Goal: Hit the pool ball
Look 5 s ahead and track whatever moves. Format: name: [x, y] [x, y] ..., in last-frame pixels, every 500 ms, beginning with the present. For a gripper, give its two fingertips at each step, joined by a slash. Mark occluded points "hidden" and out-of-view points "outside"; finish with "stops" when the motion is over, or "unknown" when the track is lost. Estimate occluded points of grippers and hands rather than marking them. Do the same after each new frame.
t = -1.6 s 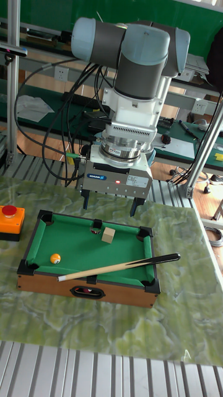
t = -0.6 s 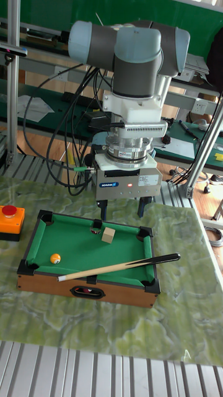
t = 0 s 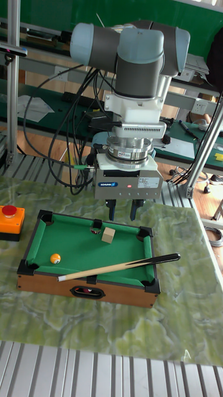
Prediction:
parallel gripper with black fingers: [112, 220]/[132, 220] [116, 220]/[127, 220] [118, 219]/[123, 219] [117, 217]/[120, 216] [116, 216]/[118, 215] [114, 215]/[116, 213] [114, 213]/[117, 212] [114, 214]/[117, 212] [114, 216]/[118, 214] [117, 220]/[120, 218] [124, 227]/[126, 225]

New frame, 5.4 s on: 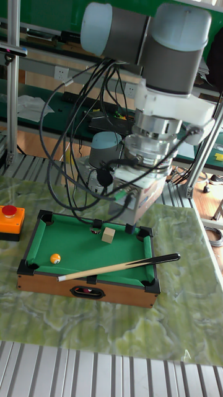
parallel gripper with black fingers: [129, 233]/[131, 230] [132, 241]/[134, 238] [135, 245]/[136, 242] [137, 243]/[138, 240] [138, 241]/[139, 238] [141, 244]/[142, 240] [146, 253]/[146, 248] [144, 267]/[143, 261] [140, 272]/[139, 265] [136, 269]/[135, 262] [136, 268]/[135, 261]

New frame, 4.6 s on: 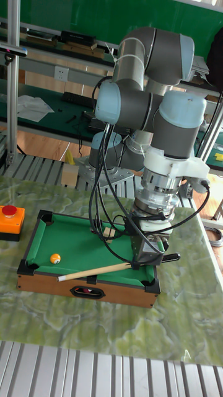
parallel gripper with black fingers: [136, 269]/[135, 262] [136, 267]/[135, 260] [136, 265]/[136, 258] [138, 265]/[138, 258] [140, 264]/[140, 257] [143, 266]/[142, 259] [146, 268]/[145, 261] stops

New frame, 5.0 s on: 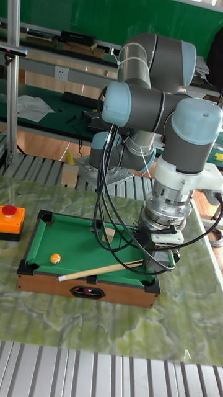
parallel gripper with black fingers: [145, 269]/[145, 262] [144, 269]/[144, 262] [143, 269]/[143, 262] [142, 269]/[142, 262] [143, 270]/[142, 260] [143, 272]/[141, 257] [142, 271]/[141, 254] [141, 268]/[140, 252] [141, 266]/[140, 251] [141, 263]/[140, 248] [139, 255]/[138, 240]

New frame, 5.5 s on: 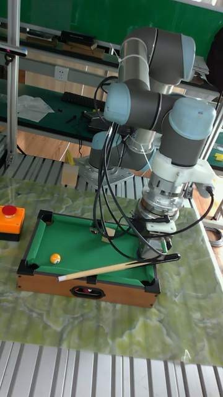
parallel gripper with black fingers: [141, 257]/[139, 243] [140, 263]/[139, 248] [139, 269]/[138, 254] [140, 271]/[138, 256] [141, 273]/[138, 258] [142, 274]/[138, 259] [143, 270]/[138, 256] [141, 271]/[136, 257] [140, 272]/[134, 258] [141, 273]/[135, 259] [144, 274]/[138, 260]

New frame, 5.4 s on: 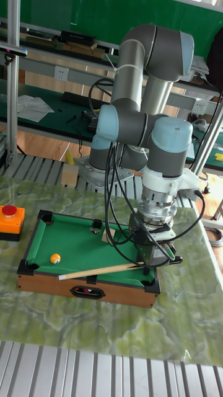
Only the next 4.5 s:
wooden pool cue with black handle: [121, 268] [121, 269] [122, 269] [122, 270] [122, 270] [123, 270] [122, 268] [121, 265] [120, 264] [120, 263]
parallel gripper with black fingers: [146, 275]/[140, 262] [146, 274]/[141, 263] [145, 272]/[142, 265] [144, 272]/[142, 266] [142, 272]/[140, 266] [140, 273]/[138, 267] [139, 270]/[137, 264] [139, 267]/[137, 261] [138, 266]/[137, 260] [138, 264]/[136, 258]

